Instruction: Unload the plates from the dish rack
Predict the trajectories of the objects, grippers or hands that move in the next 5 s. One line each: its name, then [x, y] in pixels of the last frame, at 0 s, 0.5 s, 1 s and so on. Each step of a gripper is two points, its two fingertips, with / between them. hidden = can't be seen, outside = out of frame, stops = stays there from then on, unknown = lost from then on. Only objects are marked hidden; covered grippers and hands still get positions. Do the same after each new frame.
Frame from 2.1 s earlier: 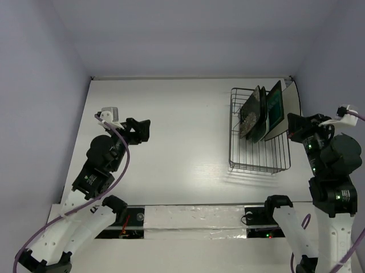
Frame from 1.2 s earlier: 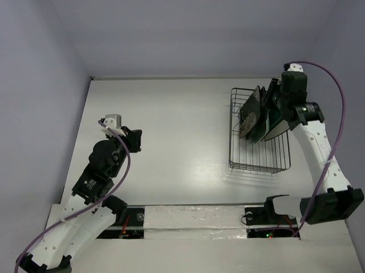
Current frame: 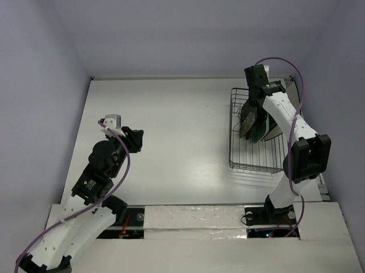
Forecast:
black floral square plate: [249, 112] [250, 106] [229, 90] [163, 108] [151, 114] [147, 119] stops
black floral square plate: [257, 113] [257, 113] [257, 113] [257, 113] [257, 113] [257, 113] [257, 113] [257, 113] [257, 112] [244, 104] [210, 86]
right gripper: [250, 105]/[255, 105] [252, 100]/[255, 100] [241, 91]/[243, 93] [178, 103]/[179, 106] [165, 109]/[168, 113] [168, 107]/[175, 115] [218, 94]/[222, 100] [254, 106]/[261, 108] [257, 107]/[261, 108] [248, 102]/[251, 103] [221, 92]/[223, 94]

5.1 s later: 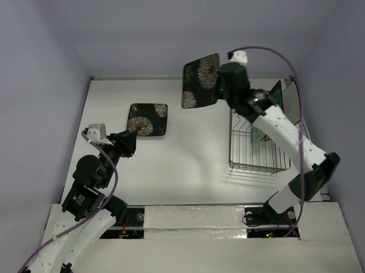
black floral square plate: [201, 81] [157, 100] [146, 110] [144, 114] [146, 118] stops
left gripper: [136, 130]/[137, 131] [135, 130]/[137, 131] [135, 130]/[137, 131] [135, 130]/[137, 131] [135, 130]/[136, 132] [134, 131]/[136, 132] [133, 131]/[134, 132] [130, 132]/[132, 133] [130, 135]/[131, 136] stops
right gripper: [214, 89]/[216, 92] [171, 105]/[172, 108] [160, 114]/[161, 117] [159, 118]/[160, 121] [157, 121]/[163, 125] [153, 121]/[164, 127] [186, 115]/[193, 118] [239, 109]/[246, 113] [254, 118]/[262, 120] [257, 119]/[262, 119] [260, 112]/[263, 113]

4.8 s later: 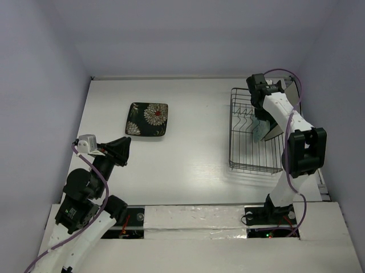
pale green divided plate: [261, 118] [263, 107] [217, 114] [189, 145] [190, 151] [193, 155] stops
left gripper: [129, 137]/[131, 138] [130, 137]/[131, 138] [131, 137]/[132, 138] [133, 136]/[135, 138] [136, 136]/[138, 137] [137, 136]/[138, 137] [135, 136]/[137, 137] [129, 137]/[133, 138] [125, 137]/[134, 138] stops
right gripper: [258, 118]/[261, 118] [260, 106]/[262, 107] [227, 121]/[228, 124] [197, 149]/[199, 152] [199, 155]/[200, 158] [201, 159]/[205, 162] [217, 137]/[220, 143] [269, 102]/[277, 107] [277, 101]/[285, 104] [280, 97]/[288, 100] [277, 102]/[283, 104]

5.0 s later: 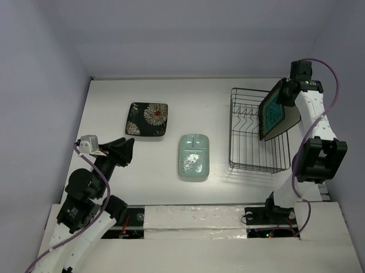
teal square plate with brown rim: [272, 110] [270, 113] [268, 103] [229, 88] [161, 98] [146, 108] [145, 113] [147, 117] stops
right gripper: [277, 102]/[283, 105] [275, 105]/[278, 106] [268, 98]/[271, 99] [235, 89]/[237, 91] [175, 97]/[177, 100] [160, 108]/[162, 111] [157, 112]/[159, 115] [155, 116]/[166, 123] [157, 118]/[168, 122] [186, 108]/[194, 111] [272, 107]/[280, 115]

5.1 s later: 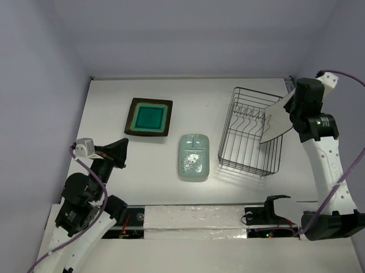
white square plate: [281, 116] [281, 116] [280, 115] [280, 114] [284, 109] [270, 91] [178, 82] [146, 106] [147, 107] [149, 113] [152, 115]
left gripper: [126, 138]/[128, 139] [125, 138]/[129, 140] [123, 139]/[129, 140] [123, 139]/[129, 140] [123, 139]/[129, 140] [123, 139]/[129, 140] [124, 139]/[130, 140] [127, 138]/[133, 139] [127, 138]/[134, 139] [127, 138]/[135, 139] [124, 138]/[138, 139]
right gripper: [284, 107]/[292, 116] [284, 113]/[294, 119] [284, 114]/[292, 117] [282, 110]/[287, 112] [282, 104]/[285, 105] [273, 92]/[275, 95] [194, 88]/[196, 92] [160, 110]/[162, 113] [158, 113]/[161, 116] [156, 118]/[166, 127] [161, 116]/[170, 124]

